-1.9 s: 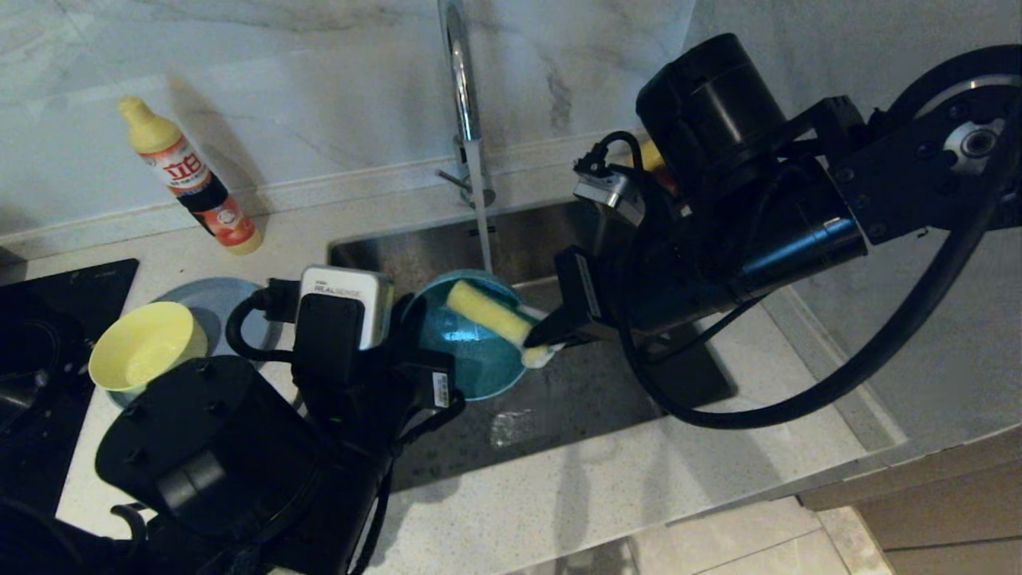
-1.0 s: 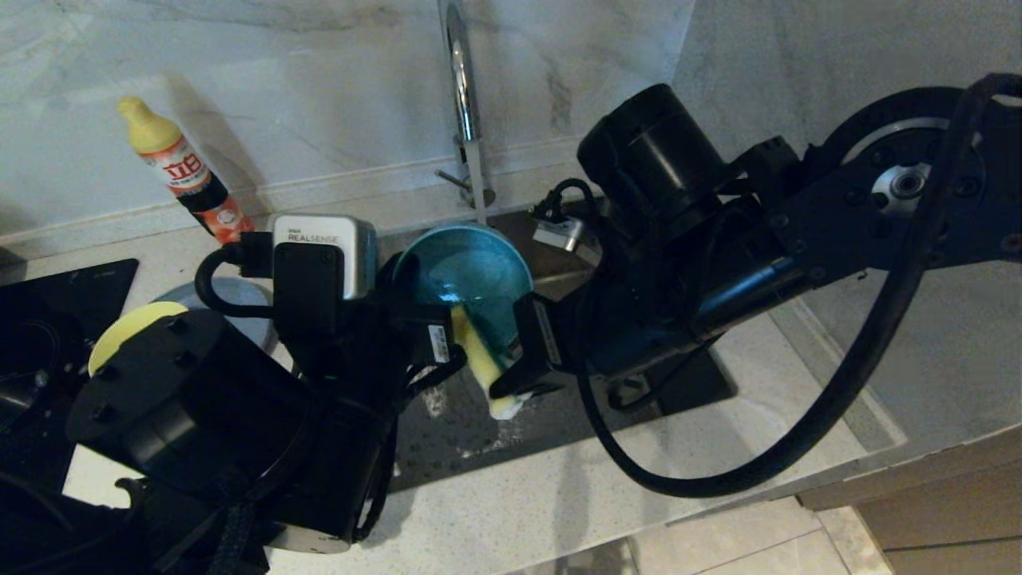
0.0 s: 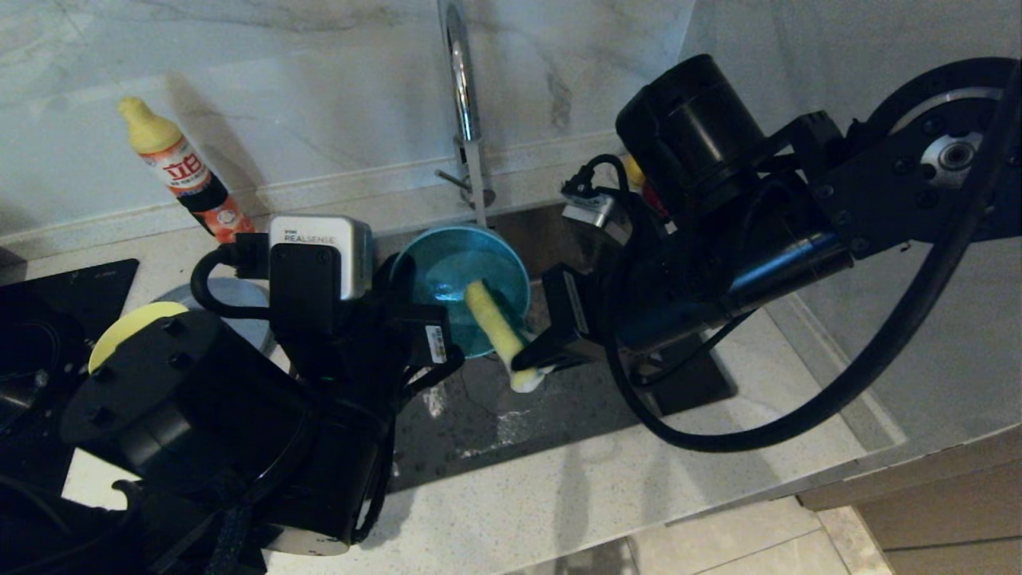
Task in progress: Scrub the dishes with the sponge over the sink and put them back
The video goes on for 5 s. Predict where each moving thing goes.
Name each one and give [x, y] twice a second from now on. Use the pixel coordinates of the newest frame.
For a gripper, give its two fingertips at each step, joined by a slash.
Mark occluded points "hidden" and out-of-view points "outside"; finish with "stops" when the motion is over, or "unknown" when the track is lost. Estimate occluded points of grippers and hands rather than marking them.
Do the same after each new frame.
teal bowl: [460, 292] [455, 293] [458, 310] [468, 319] [473, 325] [464, 314] [445, 290] [439, 298] [433, 305] [445, 289] [448, 285]
yellow and green sponge: [503, 334] [509, 313] [511, 307] [504, 307] [498, 300] [508, 300] [530, 302] [576, 279] [623, 256] [656, 263] [669, 265]
robot's left gripper: [400, 262]/[404, 262] [398, 267]/[401, 267] [402, 281]/[405, 281] [409, 289]/[412, 289] [415, 296]/[418, 297] [410, 285]/[413, 286] [386, 256]/[389, 256] [366, 249]/[368, 249] [382, 287]/[384, 287] [402, 277]/[405, 277] [399, 287]/[401, 286]
robot's right gripper: [510, 374]/[512, 375] [522, 343]/[524, 344] [515, 331]/[517, 331] [502, 321]/[504, 322] [500, 308]/[502, 309] [520, 323]/[522, 324] [534, 338]/[536, 339] [566, 332]/[568, 333] [630, 299]/[632, 300] [668, 305]/[669, 306] [684, 314]/[685, 315]

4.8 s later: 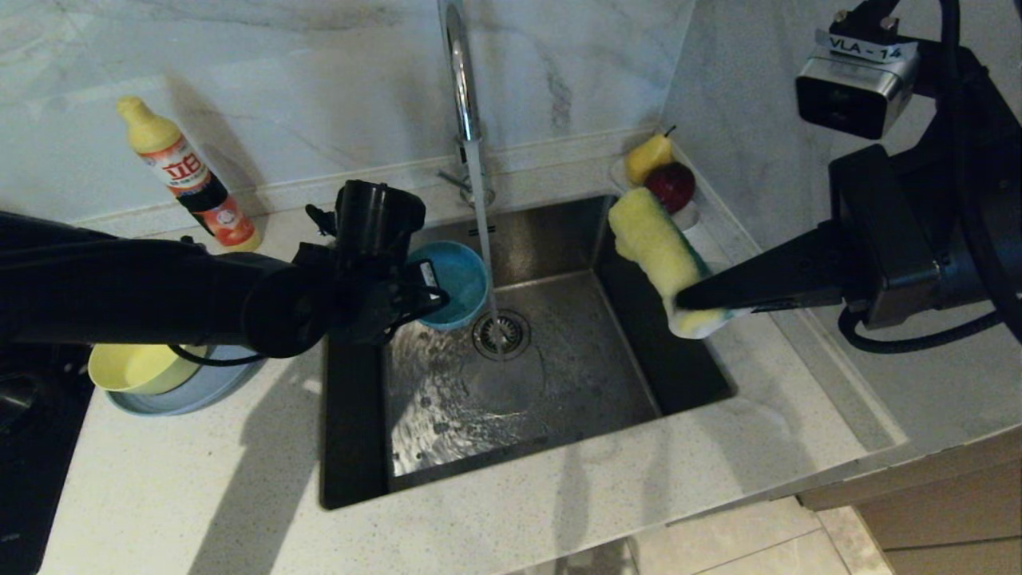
teal bowl: [444, 286] [453, 283] [463, 283] [463, 284] [455, 315] [421, 291] [401, 261] [386, 238] [394, 254] [375, 209] [364, 179]
yellow and green sponge: [666, 262] [673, 269] [672, 273] [674, 281] [674, 283] [677, 292] [673, 292] [666, 288] [653, 286] stops
robot's left gripper: [401, 288]/[403, 287] [412, 290]/[414, 290] [428, 294]/[430, 293] [429, 298]/[431, 297] [417, 327]/[419, 326] [378, 295]/[380, 295] [357, 252]/[359, 252] [336, 213]/[339, 213] [349, 225]/[352, 226] [324, 176]/[327, 177] [314, 143]/[317, 144]
robot's right gripper: [679, 310]/[681, 310] [687, 317]/[688, 317] [687, 321]/[688, 322] [686, 328]/[687, 329] [687, 332]/[688, 332] [690, 340]/[692, 341] [688, 337]/[690, 338] [680, 336]/[682, 337] [663, 332]/[664, 332] stops

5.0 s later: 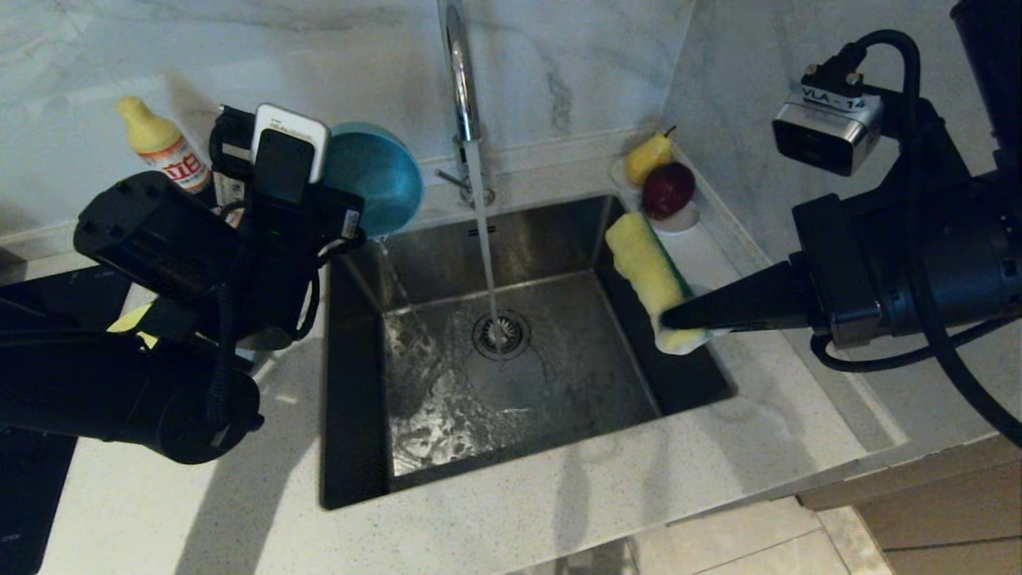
teal bowl: [364, 179] [345, 136] [348, 170] [352, 211] [342, 243] [234, 221] [120, 231] [53, 256] [42, 279] [36, 298] [39, 305]
yellow and green sponge: [655, 283] [655, 283] [660, 286] [666, 289] [672, 293] [685, 298] [686, 307] [687, 315] [694, 321] [700, 326] [702, 332]
robot's left gripper: [314, 143]/[317, 144] [291, 95]/[295, 96] [302, 125]/[305, 126] [320, 196]/[322, 197] [307, 227]/[309, 228] [199, 235]/[201, 234] [61, 250]/[63, 248] outside outside outside/[0, 332] [10, 347]/[12, 345]
robot's right gripper: [664, 328]/[666, 328] [666, 327]/[667, 328] [664, 329]/[665, 329] [667, 336]/[668, 337] [684, 343]/[686, 343] [702, 346]/[704, 346] [697, 357]/[698, 357] [696, 366]/[698, 366] [704, 370]/[705, 370] [715, 375]/[717, 375] [718, 379]/[719, 379]

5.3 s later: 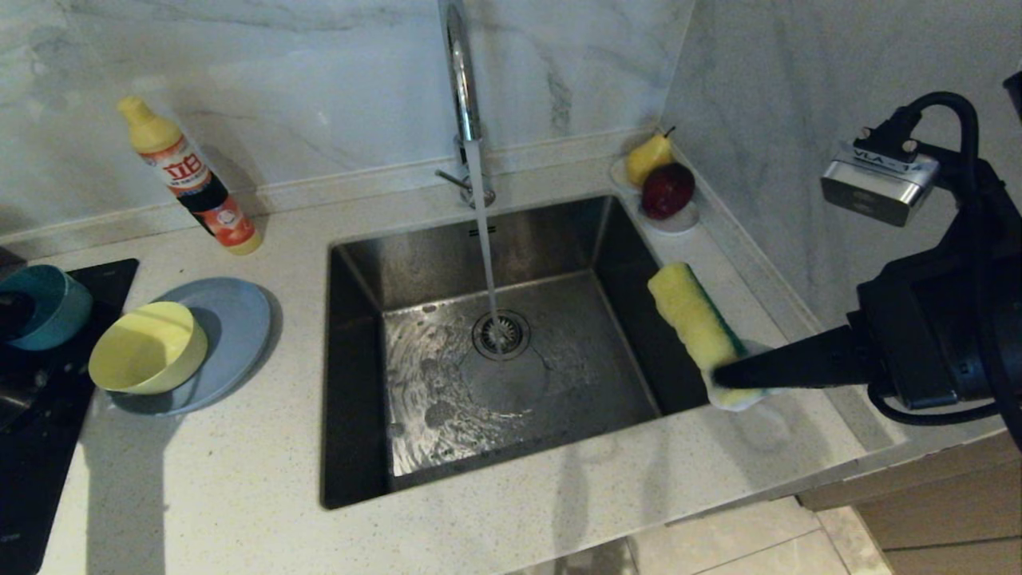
yellow and green sponge: [703, 335] [707, 342] [712, 345] [715, 349] [715, 351] [714, 353] [714, 359] [715, 363] [715, 367] stops
robot's left gripper: [9, 350]/[14, 344] outside/[5, 296] outside [31, 275]/[32, 274] [98, 305]/[100, 305] [67, 332]/[111, 310] [73, 359]/[141, 319] [90, 366]/[161, 317] [103, 368]/[172, 314] [112, 370]/[180, 315] [127, 362]/[193, 308]
robot's right gripper: [718, 384]/[719, 384] [723, 393]/[724, 393] [728, 396]/[729, 396] [733, 402]/[734, 402] [732, 404]/[733, 403] [730, 405]/[731, 405] [730, 411]/[731, 411] [731, 413]/[732, 413] [732, 420]/[733, 420] stops

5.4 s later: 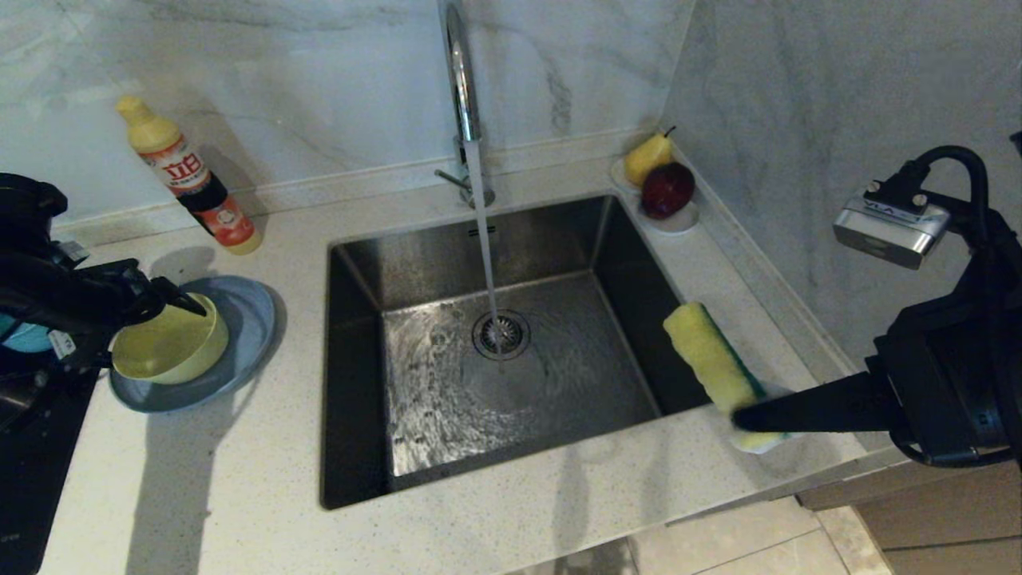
yellow bowl: [169, 339] [169, 338] [173, 335] [188, 323] [200, 304] [186, 281] [189, 250] [285, 265] [381, 281] [453, 289] [471, 284]
blue plate: [193, 343] [193, 343] [196, 342] [207, 337] [216, 332] stops
robot's left gripper: [131, 363]/[199, 311] [129, 359]/[200, 310] [131, 362]/[202, 313] [151, 348]/[183, 326] [166, 338]/[167, 337] [150, 310]/[151, 309] [127, 261]/[128, 260] [227, 242]/[228, 242] [361, 279]/[362, 278] [418, 316]/[418, 316] [437, 305]/[437, 305]

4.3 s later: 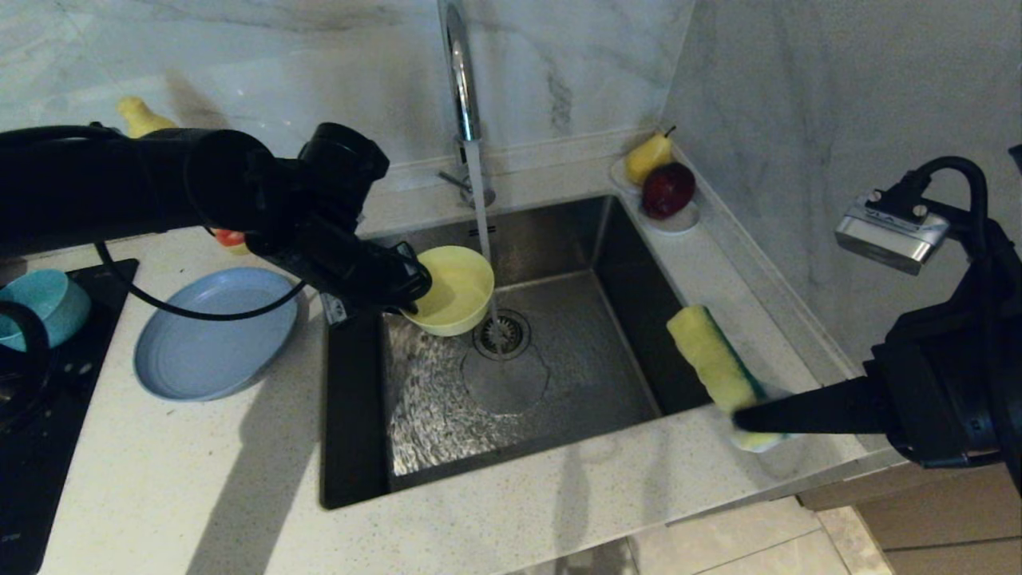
yellow bowl: [445, 291] [467, 285] [474, 285] [477, 287] [466, 276] [434, 248] [402, 220] [378, 187] [360, 151] [351, 133] [385, 233]
robot's left gripper: [407, 310]/[408, 310] [433, 307]/[434, 307] [439, 310]/[440, 309] [444, 311]/[445, 310] [438, 298]/[439, 298] [397, 277]/[398, 277] [358, 233]/[359, 233] [323, 191]/[325, 191] [308, 157]/[309, 157] [296, 133]/[298, 132] [331, 227]/[333, 227]

